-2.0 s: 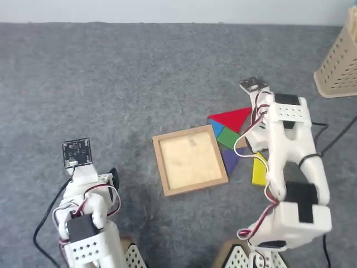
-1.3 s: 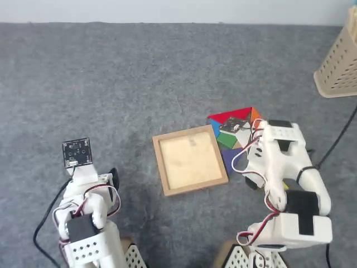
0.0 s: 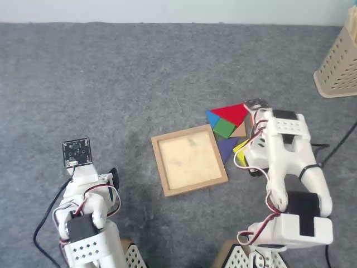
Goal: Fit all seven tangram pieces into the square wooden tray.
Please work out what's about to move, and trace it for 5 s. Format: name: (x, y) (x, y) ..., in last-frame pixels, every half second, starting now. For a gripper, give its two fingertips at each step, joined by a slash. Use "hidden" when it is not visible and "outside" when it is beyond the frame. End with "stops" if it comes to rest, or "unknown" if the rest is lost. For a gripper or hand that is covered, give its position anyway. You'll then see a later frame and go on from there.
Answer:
large yellow triangle: (249, 155) (248, 155) (249, 154) (249, 153) (250, 152) (250, 152) (252, 151) (253, 150) (255, 149) (256, 150) (241, 151)
right gripper: (254, 175)/(261, 173) (235, 158)/(243, 155) (232, 152)/(243, 150) (237, 149)/(249, 147) (236, 147)/(254, 145) (236, 154)/(258, 152) (237, 149)/(259, 147) (239, 143)/(261, 142) (242, 142)/(262, 141) (248, 146)/(262, 146) (234, 148)/(245, 147)

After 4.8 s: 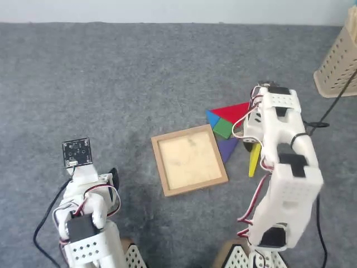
large yellow triangle: (257, 154) (216, 147) (178, 159) (184, 163) (185, 164) (170, 169) stops
large red triangle: (233, 113) hidden (233, 113) (233, 113) (233, 113) (233, 113) (233, 113) (233, 113) (234, 114) (235, 118) (239, 125)
right gripper: (250, 150)/(262, 151) (210, 144)/(220, 141) (172, 158)/(182, 154) (176, 157)/(187, 153) (179, 157)/(192, 152) (166, 160)/(178, 155) (190, 148)/(203, 143) (239, 127)/(251, 124) (249, 121)/(262, 118) (237, 117)/(250, 115) (229, 118)/(243, 116)

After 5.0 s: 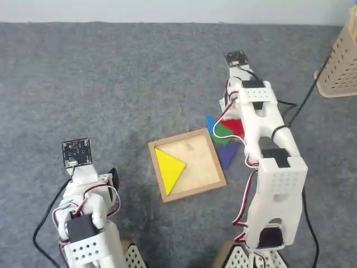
large red triangle: (239, 125) (258, 146) (267, 161) (271, 166) (276, 170) (278, 176) (278, 179) (279, 180) (285, 166) (267, 160) (255, 162)
medium purple triangle: (226, 153) (229, 160) stops
small tan triangle: (241, 138) (244, 147) stops
right gripper: (229, 118)/(243, 116) (250, 137)/(263, 136) (261, 158)/(272, 152) (261, 161)/(273, 155) (261, 164)/(274, 158) (261, 161)/(274, 158) (269, 171)/(282, 172) (278, 185)/(290, 187) (284, 170)/(294, 171) (272, 162)/(282, 162) (256, 156)/(266, 155)

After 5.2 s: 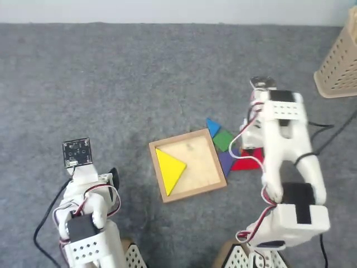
large red triangle: (251, 162) (252, 161) (257, 160) (256, 159) (254, 157) (255, 155) (258, 159) (249, 124) hidden hidden hidden
small tan triangle: (243, 148) hidden (250, 145) hidden hidden hidden hidden hidden hidden (247, 141) (247, 141)
right gripper: (249, 153)/(259, 152) (239, 155)/(252, 155) (255, 158)/(267, 159) (253, 155)/(268, 156) (247, 155)/(261, 156) (249, 157)/(260, 159) (253, 159)/(263, 160) (247, 131)/(256, 126) (223, 139)/(229, 132) (199, 146)/(202, 138) (190, 150)/(191, 141)

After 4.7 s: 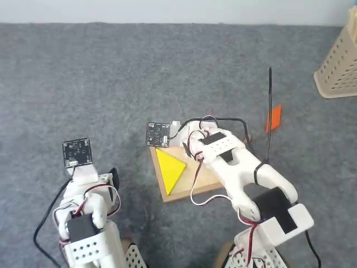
right gripper: (190, 149)/(191, 140) (191, 151)/(192, 142) (191, 154)/(192, 145) (192, 154)/(193, 142) (196, 160)/(195, 141) (201, 163)/(202, 145) (201, 163)/(204, 146) (205, 156)/(211, 143) (226, 144)/(238, 137) (243, 130)/(257, 126) (261, 116)/(276, 115)

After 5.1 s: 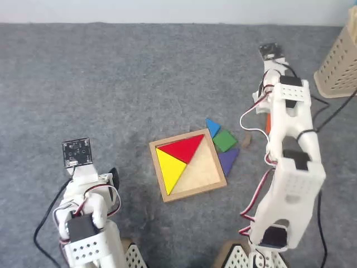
orange parallelogram: (273, 120) (267, 123) (261, 126) (240, 139) (207, 158) (204, 160) (208, 162) (209, 164) (210, 166) (210, 167) (208, 170)
right gripper: (264, 113)/(280, 113) (259, 118)/(273, 117) (255, 122)/(266, 120) (233, 133)/(244, 131) (200, 155)/(210, 152) (197, 156)/(208, 152) (198, 157)/(212, 152) (201, 163)/(214, 156) (201, 167)/(214, 160) (207, 168)/(220, 161) (210, 174)/(223, 167)

